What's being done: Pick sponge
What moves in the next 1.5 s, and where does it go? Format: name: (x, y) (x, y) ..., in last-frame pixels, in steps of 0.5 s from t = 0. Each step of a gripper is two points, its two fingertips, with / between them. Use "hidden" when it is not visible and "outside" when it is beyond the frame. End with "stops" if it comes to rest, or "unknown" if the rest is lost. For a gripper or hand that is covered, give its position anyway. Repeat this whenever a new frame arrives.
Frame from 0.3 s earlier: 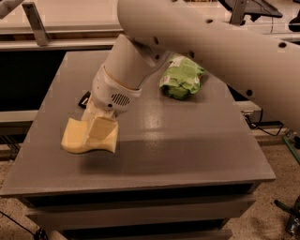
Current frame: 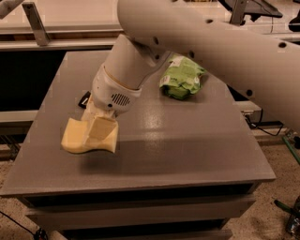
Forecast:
yellow sponge: (90, 135) (89, 136) (88, 139) (92, 142)
robot gripper: (91, 146)/(87, 127) (90, 146)/(86, 128) (89, 149)/(85, 130) (89, 161)/(84, 119)

